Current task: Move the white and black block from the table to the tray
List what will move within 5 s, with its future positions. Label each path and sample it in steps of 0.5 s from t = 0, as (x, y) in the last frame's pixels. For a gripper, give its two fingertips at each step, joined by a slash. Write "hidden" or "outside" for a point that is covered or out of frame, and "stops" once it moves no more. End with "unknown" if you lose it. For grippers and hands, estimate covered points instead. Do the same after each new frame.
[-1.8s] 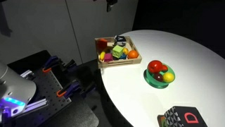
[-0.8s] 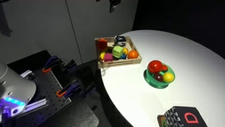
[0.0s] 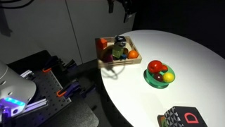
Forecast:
gripper: (124, 23)/(111, 14) (132, 36)/(118, 27) (139, 47)/(125, 37) (141, 62)/(128, 50) (144, 78)/(133, 62) (146, 84)/(135, 67) (146, 84)/(135, 67) (148, 87)/(138, 70) (165, 97)/(153, 78) (178, 110)/(164, 89) (188, 122)/(172, 98)

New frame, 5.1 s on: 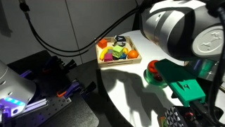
black and white patterned block: (186, 121) (186, 121) (186, 120) (184, 110) (179, 92) (170, 75) (160, 58) (155, 50) (154, 48) (151, 45) (146, 34)
gripper: (190, 124)/(174, 99) outside/(180, 108) (193, 125)/(184, 114) (187, 110)/(183, 105) (184, 88)/(182, 86) (171, 66)/(169, 64) (160, 51)/(159, 49) (159, 51)/(157, 49) (158, 51)/(157, 49) (155, 43)/(153, 41) (152, 31)/(150, 30)

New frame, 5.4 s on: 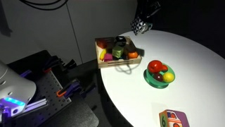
black and white patterned block: (141, 26) (130, 28) (119, 29) (110, 32) (109, 37) (108, 38) (108, 38) (109, 37) (108, 36) (108, 39) (109, 42)
gripper: (144, 22)/(142, 20) (132, 17)/(130, 16) (119, 22)/(117, 21) (111, 29)/(110, 28) (109, 34)/(108, 33) (109, 34)/(108, 34) (109, 35)/(108, 34) (110, 34)/(109, 33) (109, 32)/(108, 32) (108, 36)/(107, 36) (111, 39)/(109, 38)

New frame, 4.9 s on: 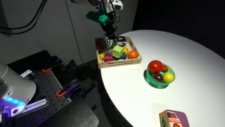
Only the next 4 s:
gripper: (110, 38)/(109, 38) (115, 38)/(108, 35) (120, 35)/(111, 30) (120, 34)/(111, 28) (120, 31)/(110, 24) (120, 26)/(109, 20) (119, 20)/(106, 14) (113, 13)/(99, 6) (116, 9)/(101, 3)

